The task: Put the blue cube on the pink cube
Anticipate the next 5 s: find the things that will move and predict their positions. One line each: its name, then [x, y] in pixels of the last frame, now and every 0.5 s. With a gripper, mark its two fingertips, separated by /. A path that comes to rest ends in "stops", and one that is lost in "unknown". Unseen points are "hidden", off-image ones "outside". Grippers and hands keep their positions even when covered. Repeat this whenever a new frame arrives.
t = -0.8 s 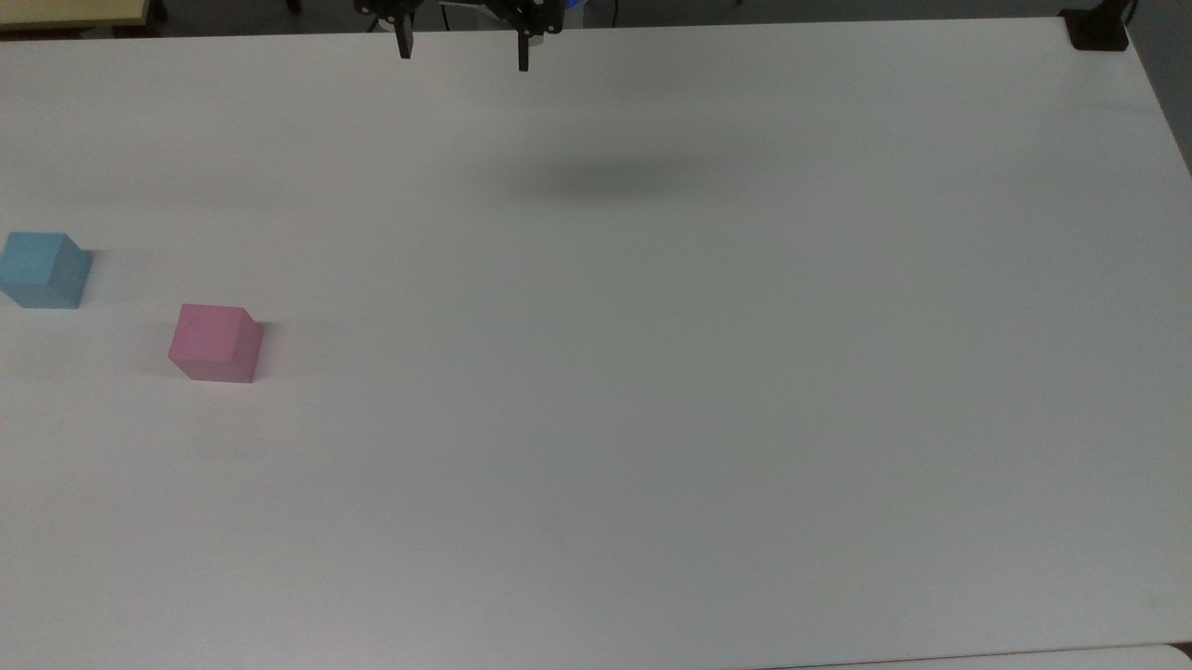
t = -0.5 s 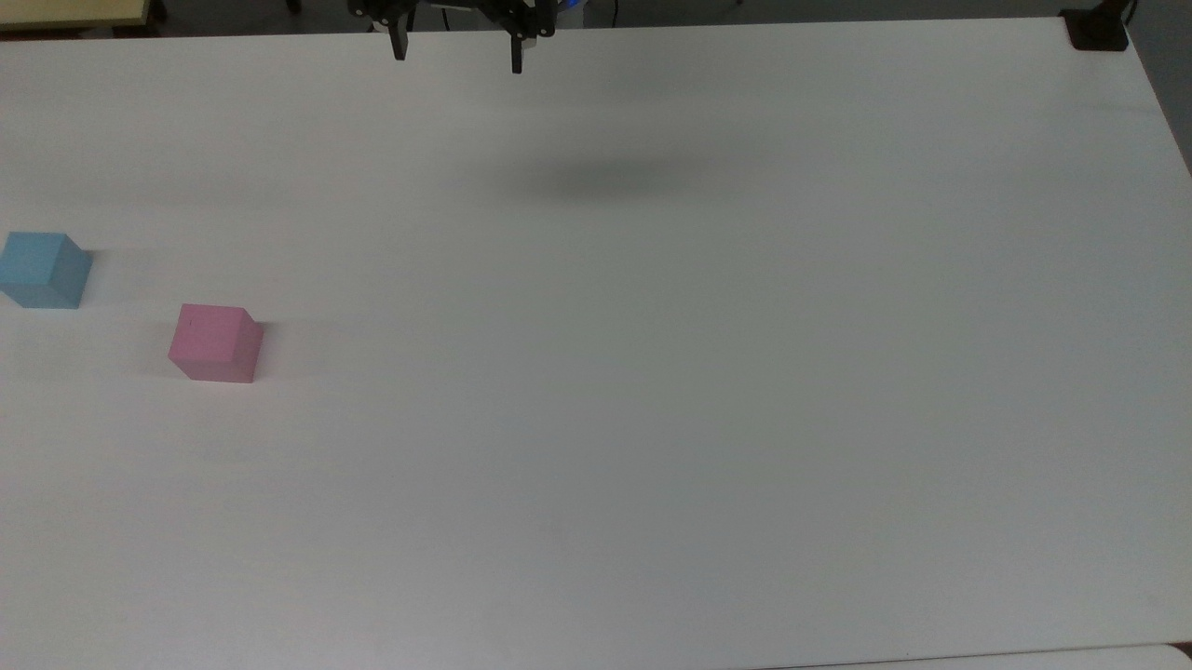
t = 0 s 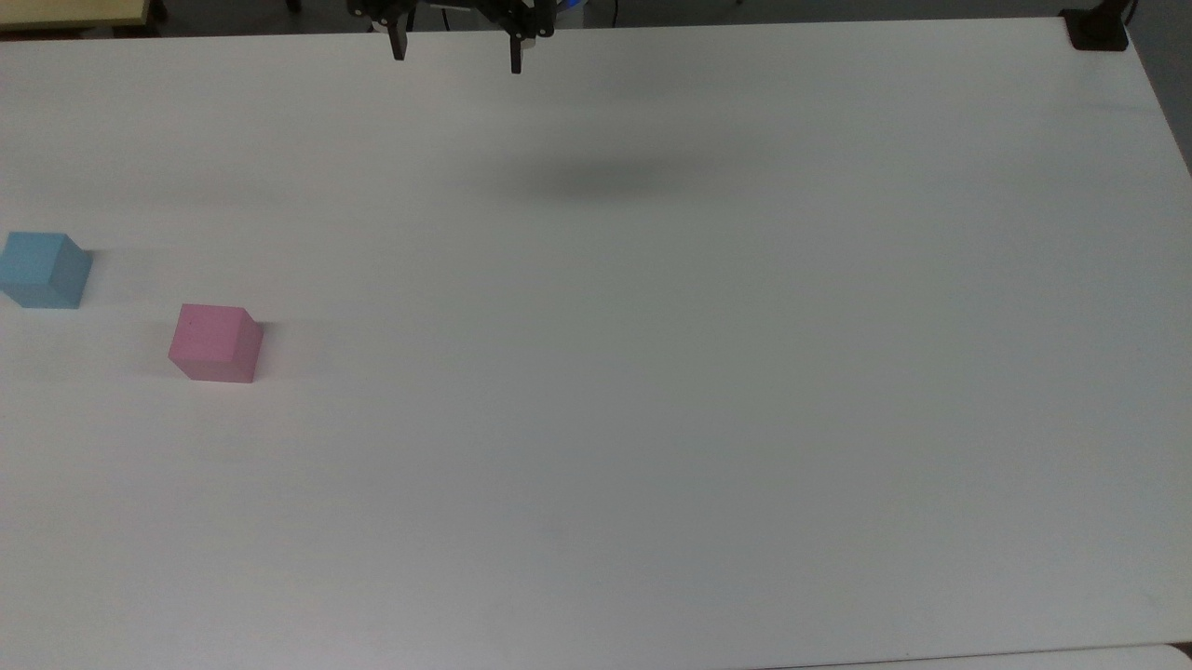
blue cube: [43, 270] [43, 270] [43, 270] [43, 270] [43, 270] [39, 272] [37, 279] [59, 298] [117, 318] [183, 329] [190, 324]
gripper: [405, 53]/[511, 65] [336, 52]/[443, 64] [60, 115]/[155, 135] outside/[68, 201] outside/[57, 222] outside/[74, 259] [15, 255]/[84, 272] [19, 282]/[71, 294] [128, 330]/[184, 338] [167, 321]/[220, 327] [151, 303]/[235, 315]

